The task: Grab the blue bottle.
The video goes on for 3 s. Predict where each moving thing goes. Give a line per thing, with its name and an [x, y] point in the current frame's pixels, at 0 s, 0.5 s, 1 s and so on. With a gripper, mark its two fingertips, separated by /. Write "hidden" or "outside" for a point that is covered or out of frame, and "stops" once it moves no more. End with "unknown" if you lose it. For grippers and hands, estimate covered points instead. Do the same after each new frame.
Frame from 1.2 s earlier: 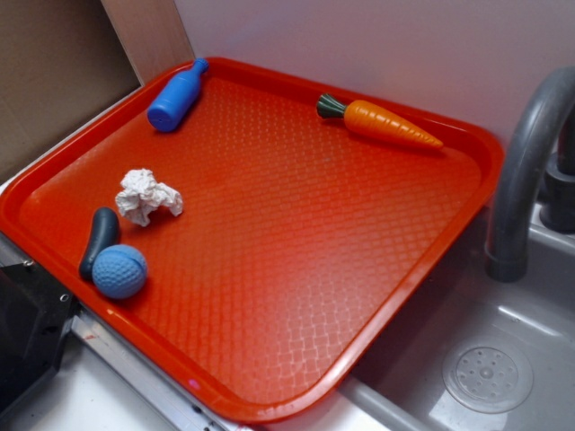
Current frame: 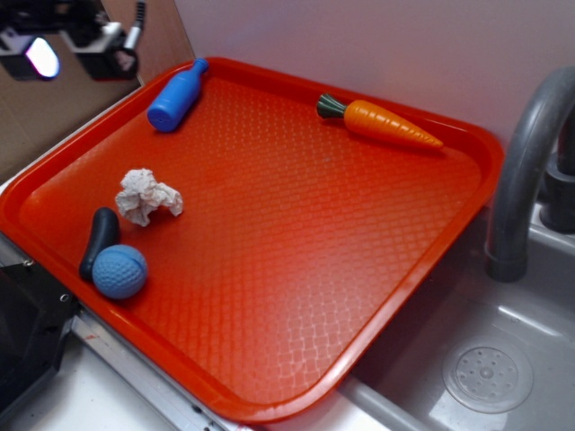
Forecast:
blue plastic bottle: [177, 98] [177, 98] [176, 98] [175, 98] [166, 96] [147, 81] [142, 51]
robot's right gripper: [50, 68]/[115, 65] [93, 83]/[153, 79] [123, 81]/[178, 82] [138, 95]/[190, 98] [153, 95]/[192, 98] [120, 80]/[162, 86] [134, 28]/[175, 34]

